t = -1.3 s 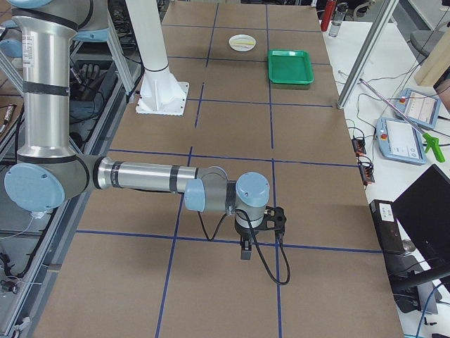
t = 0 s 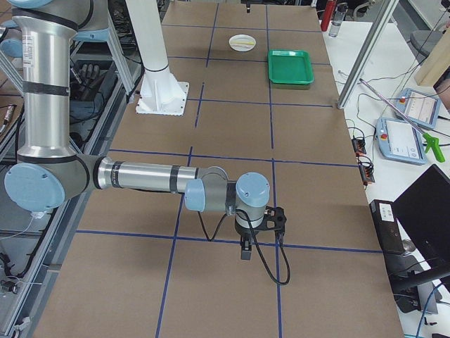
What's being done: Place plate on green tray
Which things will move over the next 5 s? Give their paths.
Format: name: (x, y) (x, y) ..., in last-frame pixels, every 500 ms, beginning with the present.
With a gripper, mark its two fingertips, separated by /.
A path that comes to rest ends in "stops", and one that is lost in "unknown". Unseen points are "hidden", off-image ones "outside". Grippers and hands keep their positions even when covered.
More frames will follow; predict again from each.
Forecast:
white plate with yellow utensils: (242, 43) (242, 43) (242, 43) (242, 43) (243, 43) (250, 46) (266, 51) (278, 57) (288, 63) (293, 66) (293, 66)
left gripper: (248, 13)/(248, 10) (246, 21)/(246, 18) (244, 30)/(244, 27) (243, 37)/(243, 35) (242, 37)/(243, 35) (247, 39)/(248, 38) (259, 44)/(261, 43) (266, 49)/(269, 47) (271, 53)/(276, 51) (269, 47)/(274, 45) (257, 27)/(260, 25)

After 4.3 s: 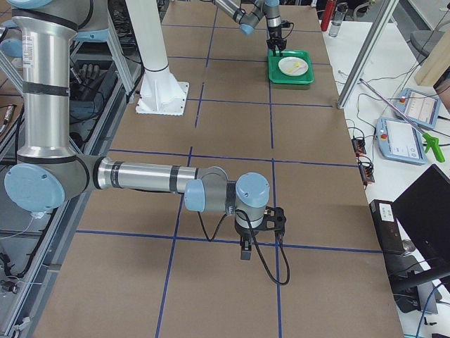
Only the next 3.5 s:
left gripper: (274, 56)/(281, 54) (262, 36)/(266, 34) (250, 16)/(252, 14) outside outside outside outside outside

